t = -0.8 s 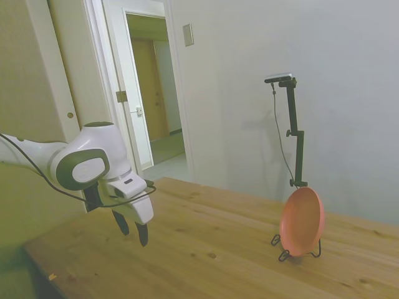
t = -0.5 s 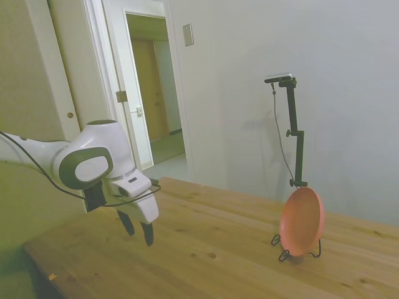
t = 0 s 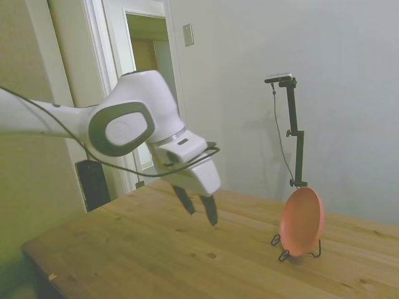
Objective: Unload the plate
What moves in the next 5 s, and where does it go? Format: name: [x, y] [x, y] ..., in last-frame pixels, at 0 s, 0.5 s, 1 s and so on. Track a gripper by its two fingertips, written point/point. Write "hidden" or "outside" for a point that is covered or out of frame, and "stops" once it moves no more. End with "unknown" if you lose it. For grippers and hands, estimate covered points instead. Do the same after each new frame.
orange plate: [302, 222] [302, 222] [302, 222] [302, 222] [302, 222] [302, 222] [291, 210] [276, 195] [251, 189] [225, 201] [224, 210]
gripper: [213, 223]/[192, 213] [279, 199]/[251, 193] [318, 185]/[287, 185] [330, 194]/[300, 197] [339, 198]/[308, 202] [341, 200]/[315, 205] [331, 206]/[323, 208] [323, 193]/[322, 194] [264, 177]/[264, 177] [241, 205]/[241, 205] [240, 215]/[240, 215]

